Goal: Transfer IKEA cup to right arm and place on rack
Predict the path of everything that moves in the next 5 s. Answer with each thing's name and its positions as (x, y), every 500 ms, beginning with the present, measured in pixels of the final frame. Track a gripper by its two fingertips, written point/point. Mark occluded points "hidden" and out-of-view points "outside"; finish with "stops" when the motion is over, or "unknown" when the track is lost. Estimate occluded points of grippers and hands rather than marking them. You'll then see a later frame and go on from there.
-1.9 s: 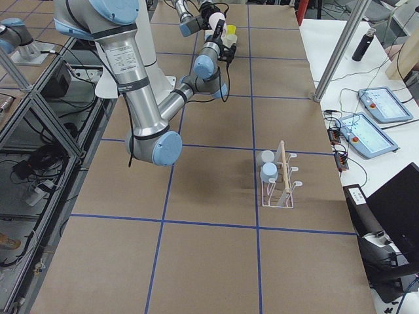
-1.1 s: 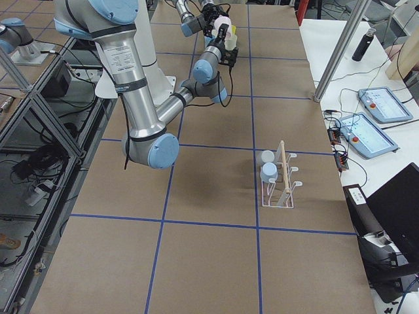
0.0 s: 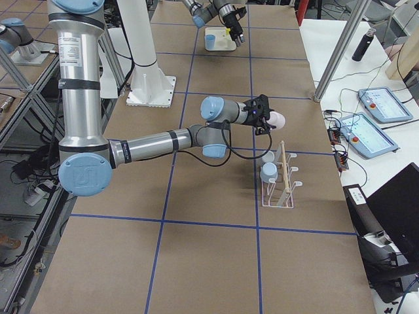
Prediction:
pink cup: (275, 120) (274, 141) (273, 162) (272, 179) (271, 182) (270, 185) stops
robot's left gripper: (240, 46)/(243, 43) (241, 46)/(244, 44) (241, 47)/(244, 44) (241, 47)/(244, 44) (241, 47)/(244, 44) (243, 44)/(246, 41) (249, 28)/(250, 31) (242, 20)/(241, 26) (234, 21)/(233, 27) (229, 23)/(230, 28) (229, 26)/(229, 30)
robot's right gripper: (273, 111)/(274, 126) (271, 150)/(274, 164) (267, 168)/(269, 183) (271, 171)/(273, 185) (272, 173)/(274, 188) (276, 170)/(279, 188) (274, 161)/(278, 181) (270, 149)/(272, 170) (266, 147)/(268, 167) stops

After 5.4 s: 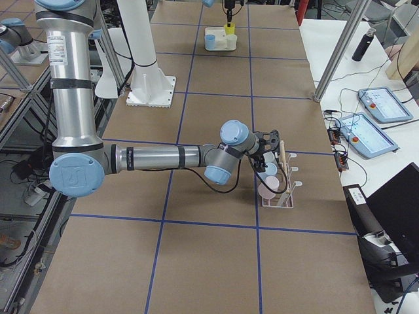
yellow cup: (230, 29) (238, 19) (245, 15) (248, 23) (244, 26) (237, 23) (232, 21) (227, 20) (225, 20) (223, 20) (221, 20)
robot's left gripper: (229, 28)/(229, 28) (236, 14)/(236, 14) (242, 12)/(242, 12) (246, 27)/(246, 27) (242, 28)/(242, 27) (233, 27)/(233, 26) (223, 25)/(223, 25) (221, 24)/(221, 24) (219, 25)/(220, 25) (217, 26)/(217, 25) (215, 26)/(216, 25)
robot's right gripper: (264, 146)/(266, 166) (265, 136)/(266, 156) (259, 100)/(257, 120) (251, 59)/(245, 79) (245, 36)/(238, 56) (232, 23)/(226, 40) (227, 18)/(221, 36) stops

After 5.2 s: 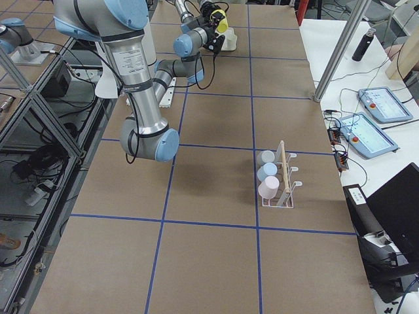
yellow cup: (220, 20) (218, 21) (221, 24) (238, 43) (269, 76) (297, 108) (304, 131) (302, 143) (298, 150) (294, 157) (293, 160)
robot's left gripper: (215, 26)/(215, 25) (214, 26)/(214, 26) (210, 30)/(218, 20) (221, 34)/(229, 19) (239, 38)/(243, 31) (244, 36)/(246, 37) (244, 33)/(246, 36) (244, 33)/(246, 36) (242, 31)/(244, 35) (234, 28)/(236, 33) (229, 31)/(232, 37)
robot's right gripper: (224, 17)/(218, 34) (224, 19)/(219, 33) (225, 20)/(221, 33) (235, 37)/(232, 51) (270, 68)/(269, 83) (305, 103)/(305, 116) (310, 125)/(310, 137) (304, 138)/(304, 151) (302, 143)/(302, 155) (300, 135)/(300, 152) (298, 125)/(298, 143)

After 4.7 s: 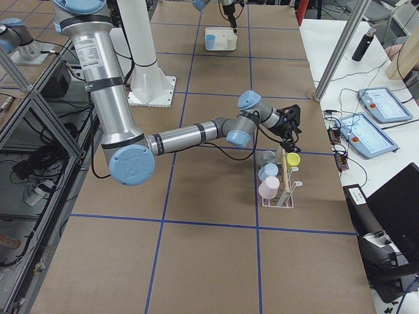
white cup: (231, 42) (231, 42) (232, 39) (234, 34) (233, 31) (232, 28) (231, 25) (227, 24) (222, 25) (222, 27) (230, 32)
robot's left gripper: (230, 28)/(233, 34) (228, 35)/(230, 39) (229, 38)/(229, 38) (233, 32)/(233, 32) (235, 35)/(236, 35) (233, 36)/(233, 36) (228, 31)/(228, 30) (222, 28)/(222, 28) (216, 28)/(217, 28) (214, 29)/(214, 29) (211, 31)/(216, 25)
robot's right gripper: (300, 130)/(299, 147) (297, 123)/(297, 140) (288, 104)/(286, 122) (262, 74)/(258, 92) (239, 47)/(234, 65) (226, 28)/(222, 46) (224, 21)/(219, 38) (226, 20)/(221, 37) (225, 18)/(220, 35) stops

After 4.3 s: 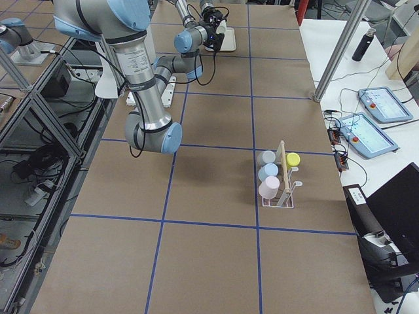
white cup: (219, 25) (227, 30) (234, 36) (246, 48) (273, 87) (300, 126) (308, 149) (306, 160) (302, 165) (298, 167) (296, 170)
robot's left gripper: (215, 29)/(215, 28) (213, 29)/(214, 28) (211, 33)/(219, 19) (224, 37)/(229, 23) (240, 38)/(243, 30) (249, 30)/(251, 28) (249, 22)/(251, 23) (247, 21)/(249, 23) (245, 20)/(248, 22) (244, 20)/(247, 22) (238, 17)/(239, 22)
robot's right gripper: (225, 19)/(220, 34) (224, 20)/(220, 33) (229, 20)/(226, 32) (254, 48)/(252, 61) (286, 89)/(286, 103) (312, 124)/(311, 137) (314, 145)/(314, 158) (313, 153)/(312, 166) (309, 158)/(307, 171) (305, 160)/(304, 173) (304, 157)/(302, 174)

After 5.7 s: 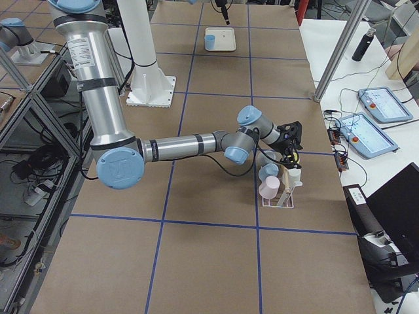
light blue cup: (209, 42) (209, 42) (209, 42) (214, 41) (220, 39) (226, 38) (230, 33) (232, 29) (228, 29) (222, 29) (216, 30)
robot's left gripper: (226, 21)/(227, 26) (214, 32)/(215, 37) (210, 36)/(211, 40) (210, 38)/(210, 38) (212, 37)/(212, 37) (224, 37)/(224, 37) (232, 33)/(232, 33) (229, 33)/(229, 33) (224, 33)/(225, 33) (218, 34)/(218, 34) (213, 36)/(213, 36)
robot's right gripper: (301, 149)/(299, 166) (291, 121)/(291, 139) (286, 109)/(285, 129) (278, 99)/(277, 118) (253, 75)/(249, 94) (237, 60)/(232, 78) (226, 45)/(220, 61) (224, 35)/(217, 50) (224, 30)/(217, 45) stops

